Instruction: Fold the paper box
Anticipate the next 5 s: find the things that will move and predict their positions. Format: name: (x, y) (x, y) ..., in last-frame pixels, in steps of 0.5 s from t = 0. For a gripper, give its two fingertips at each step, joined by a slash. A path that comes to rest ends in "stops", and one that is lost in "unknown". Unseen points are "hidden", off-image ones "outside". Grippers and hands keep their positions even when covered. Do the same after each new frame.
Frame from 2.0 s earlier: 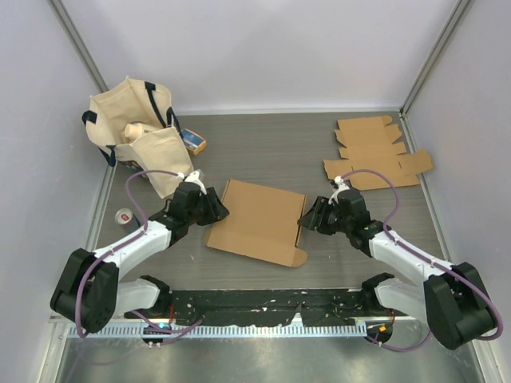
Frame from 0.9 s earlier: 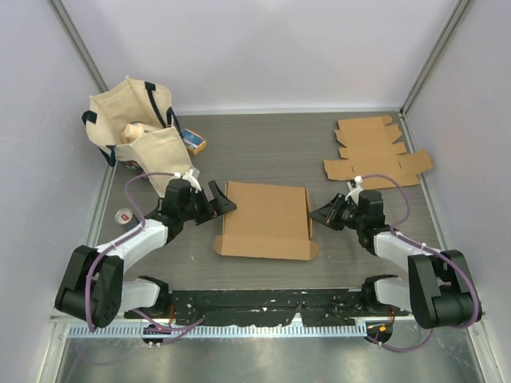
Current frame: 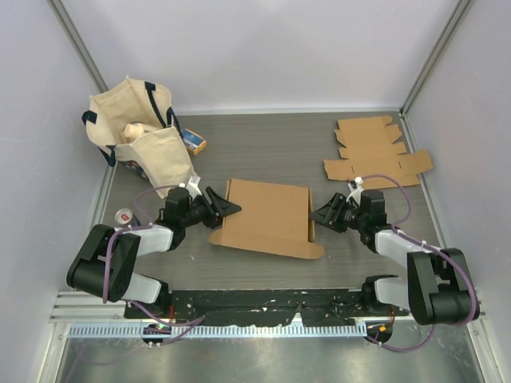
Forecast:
robot's left gripper: (234, 216)/(240, 208) (226, 213)/(231, 200) (226, 230)/(230, 214) (227, 233)/(231, 217) (228, 233)/(231, 215) (224, 230)/(232, 209) (201, 224)/(216, 213) (201, 216)/(216, 203) (210, 226)/(224, 213) (220, 227)/(229, 219) (219, 228)/(231, 218)
robot's right gripper: (309, 216)/(316, 220) (271, 207)/(292, 192) (252, 250)/(259, 221) (256, 249)/(260, 221) (252, 241)/(254, 215) (249, 234)/(250, 213) (259, 219)/(262, 204) (260, 247)/(268, 220) (300, 184)/(319, 184) (294, 191)/(301, 192) (296, 193)/(298, 194)

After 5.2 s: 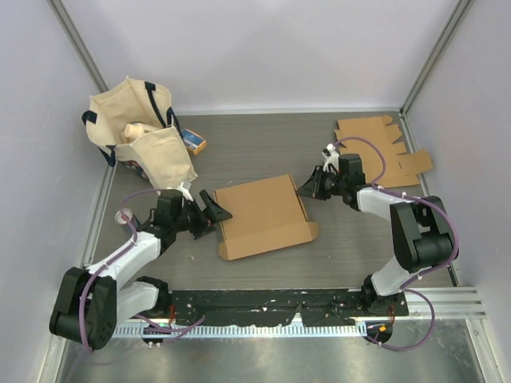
brown cardboard box: (263, 216) (261, 215) (263, 214) (265, 213) (268, 211) (270, 207) (271, 205) (271, 202) (264, 203) (256, 221) (255, 222)
robot's left gripper: (215, 227)/(231, 215) (215, 226)/(231, 214) (216, 226)/(231, 213) (218, 226)/(233, 213) (221, 225)/(235, 212) (221, 223)/(235, 210) (234, 220)/(244, 206) (241, 214)/(245, 203) (234, 221)/(233, 203) (228, 241)/(226, 220) (227, 244)/(225, 224)
robot's right gripper: (297, 193)/(298, 193) (294, 196)/(300, 198) (295, 197)/(299, 198) (300, 195)/(303, 197) (306, 195)/(309, 197) (310, 195)/(312, 197) (310, 195)/(312, 197) (309, 188)/(322, 195) (289, 182)/(312, 170) (253, 223)/(262, 193) (246, 245)/(247, 212)

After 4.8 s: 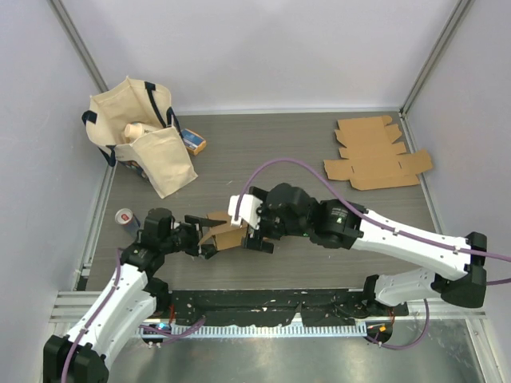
brown cardboard box: (255, 222) (255, 222) (256, 221) (260, 217) (266, 197) (267, 184) stops
robot's left gripper: (227, 244)/(225, 223) (227, 243)/(225, 223) (226, 243)/(225, 223) (223, 244)/(221, 214) (179, 213)/(191, 196) (200, 182)/(215, 180) (211, 165)/(220, 165) (223, 164)/(223, 164) stops
robot's right gripper: (248, 238)/(254, 206) (246, 246)/(244, 214) (240, 242)/(237, 213) (240, 234)/(237, 213) (250, 209)/(251, 188) (244, 192)/(247, 172) (244, 189)/(248, 170) (243, 188)/(247, 169) (242, 188)/(246, 169) (236, 184)/(248, 165) (316, 170)/(339, 166)

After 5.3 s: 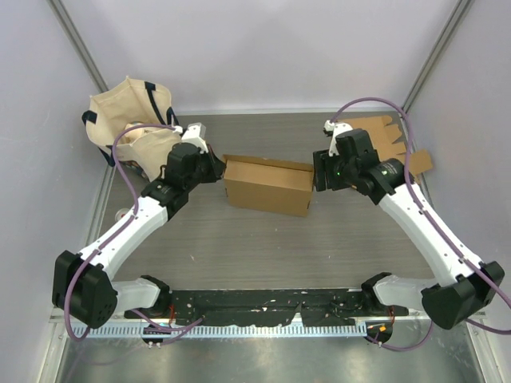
robot's left gripper: (225, 165)/(225, 165) (225, 166)/(225, 166) (227, 166)/(228, 166) (227, 170)/(227, 170) (227, 172)/(227, 172) (228, 173)/(228, 173) stops
robot's right gripper: (315, 182)/(334, 178) (315, 172)/(316, 172) (315, 169)/(315, 169) (314, 170)/(315, 170) (314, 173)/(315, 173) (304, 178)/(330, 178) (311, 162)/(322, 168) (315, 175)/(324, 175) (318, 177)/(318, 177) (318, 180)/(319, 180) (324, 161)/(347, 174)

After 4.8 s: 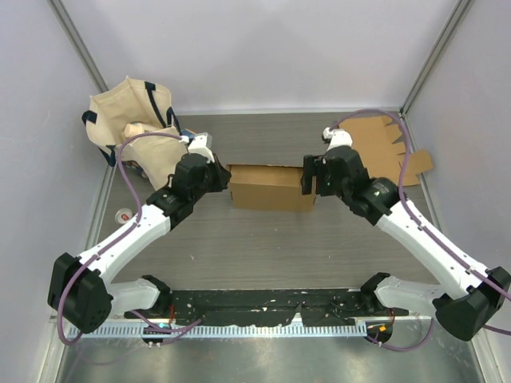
robot's left gripper: (230, 175)/(230, 175) (231, 175)/(231, 175) (231, 176)/(231, 176) (231, 177)/(231, 177) (231, 178)/(233, 178) (211, 187)/(231, 178) (231, 172)/(235, 164) (237, 178)/(238, 176) (236, 178)/(236, 177) (236, 177)/(236, 177) (229, 187)/(239, 181)
robot's right gripper: (304, 180)/(330, 178) (311, 167)/(324, 190) (309, 162)/(318, 188) (311, 157)/(319, 183) (311, 164)/(316, 183) (311, 164)/(315, 180) (311, 164)/(315, 180) (313, 163)/(317, 178) (314, 165)/(326, 178) (314, 163)/(326, 170) (319, 169)/(324, 172)

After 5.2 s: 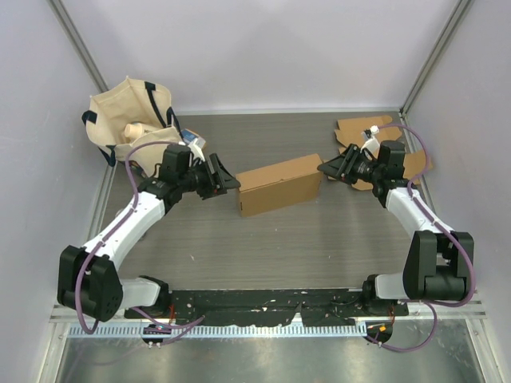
brown cardboard box: (280, 185) (278, 195) (277, 205) (274, 185) (271, 157) (269, 140) stops
flat cardboard box blank: (374, 156) (374, 156) (374, 156) (374, 156) (374, 156) (374, 156) (374, 156) (375, 156) (374, 150) (350, 134) (305, 164)
robot's left gripper: (227, 190)/(239, 184) (240, 196)/(243, 195) (222, 225)/(243, 220) (233, 220)/(248, 211) (234, 155)/(247, 147) (231, 138)/(251, 129) (250, 122)/(274, 117) (258, 174)/(280, 173) (247, 187)/(267, 188) (253, 193)/(273, 204) (250, 159)/(272, 184)
robot's right gripper: (319, 168)/(323, 171) (322, 174)/(327, 178) (328, 200)/(345, 211) (301, 194)/(312, 198) (300, 147)/(306, 151) (294, 136)/(311, 144) (343, 164)/(366, 162) (351, 186)/(363, 180) (359, 185)/(359, 185) (339, 157)/(339, 157) (296, 163)/(297, 163)

